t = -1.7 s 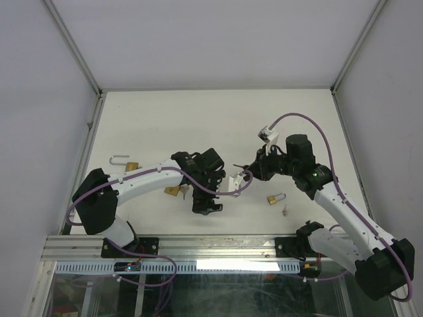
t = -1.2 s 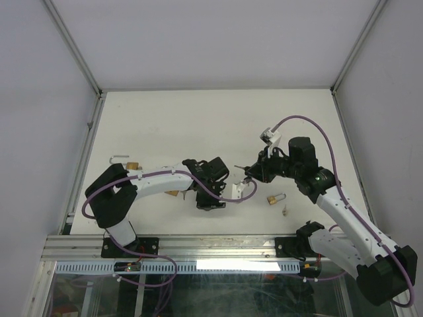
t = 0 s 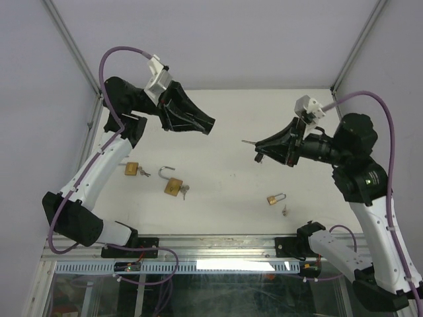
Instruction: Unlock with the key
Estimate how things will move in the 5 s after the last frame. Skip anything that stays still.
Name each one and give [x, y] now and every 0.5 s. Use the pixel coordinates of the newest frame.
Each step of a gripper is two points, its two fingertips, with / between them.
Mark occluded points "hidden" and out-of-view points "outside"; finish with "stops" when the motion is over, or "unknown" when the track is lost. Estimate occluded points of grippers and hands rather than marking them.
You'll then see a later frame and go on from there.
black padlock: [200, 121] [212, 124] [220, 124] [225, 123] [227, 123] [228, 123] [229, 130] [228, 133] [228, 134] [230, 134] [232, 135]
bunch of black-headed keys: [256, 150] [257, 148] [256, 145] [253, 141] [252, 140] [252, 139] [251, 146] [253, 150] stops
robot's left gripper: [209, 122]/[206, 128] [228, 128]/[225, 135] [231, 127]/[227, 134] [236, 123]/[232, 130] [237, 122]/[234, 129] [238, 121]/[236, 128] [236, 130]/[235, 136] [235, 133]/[233, 139] [235, 134]/[233, 140] [237, 133]/[235, 140] [239, 135]/[238, 141]
robot's right gripper: [255, 146]/[256, 144] [254, 137]/[255, 135] [255, 137]/[256, 135] [252, 135]/[252, 132] [250, 136]/[250, 134] [249, 134]/[250, 132] [247, 146]/[247, 144] [251, 150]/[252, 148] stops

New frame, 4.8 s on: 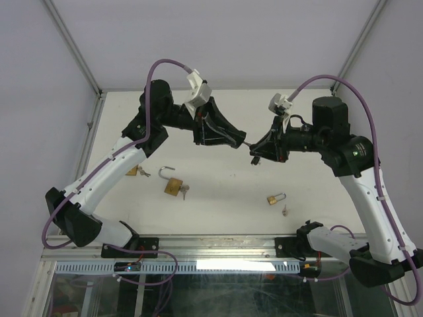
black padlock: [232, 135] [233, 136] [234, 137] [230, 134] [219, 122] [212, 121] [209, 127] [205, 140] [200, 159] [197, 176] [201, 176]
bunch of black-headed keys: [253, 152] [254, 153] [255, 154] [256, 155] [258, 155] [257, 152] [255, 147] [255, 146] [258, 147] [261, 148] [256, 152]
robot's left gripper: [239, 135]/[237, 141] [241, 137]/[240, 143] [243, 139]/[241, 146] [243, 138]/[241, 144] [230, 125]/[228, 131] [203, 101]/[197, 113] [199, 119]/[194, 130] [218, 156]/[221, 158] [192, 176]/[197, 177] [196, 175]/[201, 176] [196, 174]/[212, 176]
robot's right gripper: [250, 152]/[251, 150] [251, 153]/[252, 151] [253, 156]/[254, 154] [251, 155]/[252, 154] [253, 155]/[253, 154] [251, 153]/[252, 152] [247, 148]/[247, 147] [256, 146]/[256, 145] [259, 146]/[260, 145] [259, 147]/[260, 147] [256, 152]/[257, 151]

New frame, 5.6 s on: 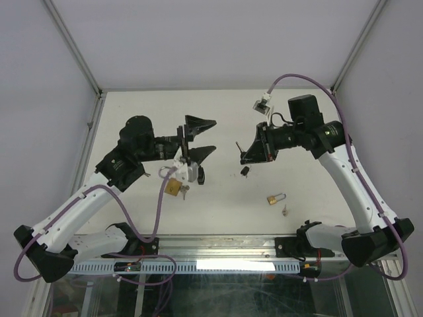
bunch of black-headed keys: [243, 160] [239, 162] [236, 163] [235, 161] [235, 158] [230, 171] [227, 181] [230, 180] [236, 179] [243, 179] [250, 178]
robot's left gripper: [217, 123]/[217, 146] [234, 146]/[228, 153] [232, 133]/[227, 143] [235, 146]/[234, 148] [232, 147]/[232, 148] [218, 173]/[217, 174] [221, 176]/[221, 177] [223, 176]/[223, 177] [217, 161]/[223, 183] [191, 154]/[212, 164] [185, 176]/[207, 178]
robot's right gripper: [241, 162]/[242, 161] [232, 166]/[232, 166] [233, 164]/[234, 164] [232, 163]/[233, 163] [234, 162]/[240, 160] [246, 167]/[256, 152] [229, 181]/[232, 166] [228, 175]/[228, 171] [232, 173]/[232, 172] [245, 169]/[245, 168] [247, 171]/[248, 171]

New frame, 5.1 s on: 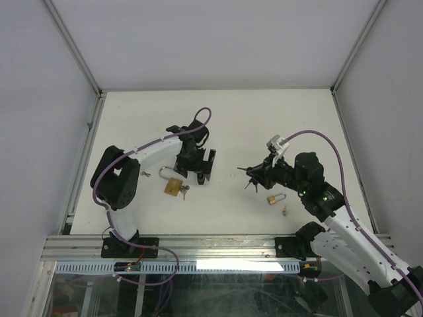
black padlock: [201, 176] [201, 176] [201, 176] [208, 122] [218, 126] [221, 129] [222, 129] [223, 126] [223, 126] [225, 127] [227, 127]
bunch of black-headed keys: [251, 178] [251, 177] [251, 176] [255, 160] [256, 148] [256, 147] [252, 146] [252, 144] stops
robot's left gripper: [187, 176]/[209, 179] [195, 177]/[205, 178] [198, 178]/[203, 179] [219, 114]/[220, 117] [227, 129]/[223, 135] [231, 132]/[227, 139] [232, 132]/[228, 139] [233, 130]/[229, 137] [234, 130]/[230, 136] [233, 133]/[230, 140] [237, 130]/[234, 137]
robot's right gripper: [247, 171]/[248, 171] [247, 171]/[247, 170] [247, 169]/[248, 169] [251, 154]/[251, 153] [256, 138]/[256, 137] [254, 137]/[254, 137] [249, 137]/[249, 136] [248, 136]/[248, 136] [249, 136]/[249, 135] [247, 139]/[248, 138] [248, 135]/[248, 135]

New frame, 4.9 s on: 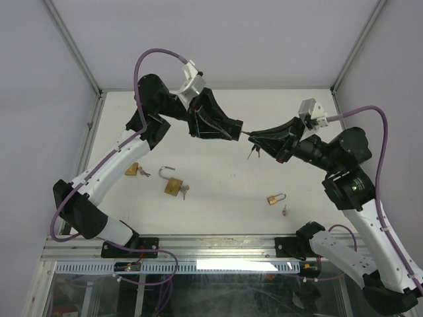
black padlock: [226, 127] [233, 128] [224, 139] [234, 154] [234, 154] [231, 153] [233, 154] [229, 158] [224, 162] [216, 170] [211, 171]
bunch of black-headed keys: [252, 141] [251, 140] [242, 154] [254, 160] [256, 165] [253, 166] [252, 165] [247, 168] [241, 173] [232, 180] [227, 179]
robot's left gripper: [236, 130]/[233, 137] [243, 132]/[241, 139] [231, 139]/[230, 148] [239, 153]/[238, 161] [240, 154]/[239, 161] [240, 144]/[237, 167] [229, 149]/[228, 155] [225, 149]/[225, 151] [219, 146]/[219, 148] [208, 164]/[208, 166] [204, 161]/[202, 167]
robot's right gripper: [248, 135]/[248, 135] [244, 133]/[244, 132] [233, 144]/[233, 144] [243, 169]/[251, 144] [237, 156]/[241, 145] [238, 156]/[240, 150] [241, 157]/[242, 150] [238, 156]/[240, 151] [231, 156]/[233, 157] [219, 169]/[222, 171] [212, 165]/[217, 169]

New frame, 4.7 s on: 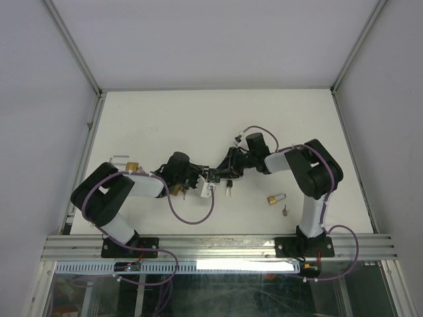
small brass padlock: [276, 199] [276, 199] [276, 199] [276, 199] [276, 199] [276, 199] [274, 197] [263, 192] [249, 185] [233, 177] [218, 169]
robot's left gripper: [203, 169]/[203, 170] [209, 155]/[204, 167] [199, 148]/[197, 170] [190, 138]/[208, 154] [190, 139]/[208, 154] [189, 137]/[207, 152] [189, 135]/[208, 150] [193, 135]/[210, 151] [208, 152]/[206, 178] [214, 134]/[209, 160] [215, 142]/[206, 159]
robot's right gripper: [214, 172]/[217, 175] [213, 155]/[225, 162] [258, 146]/[281, 152] [272, 187]/[289, 200] [265, 199]/[276, 209] [265, 198]/[272, 204] [267, 196]/[275, 202] [263, 193]/[270, 196] [239, 194]/[244, 193] [225, 170]/[228, 164] [219, 179]/[220, 172]

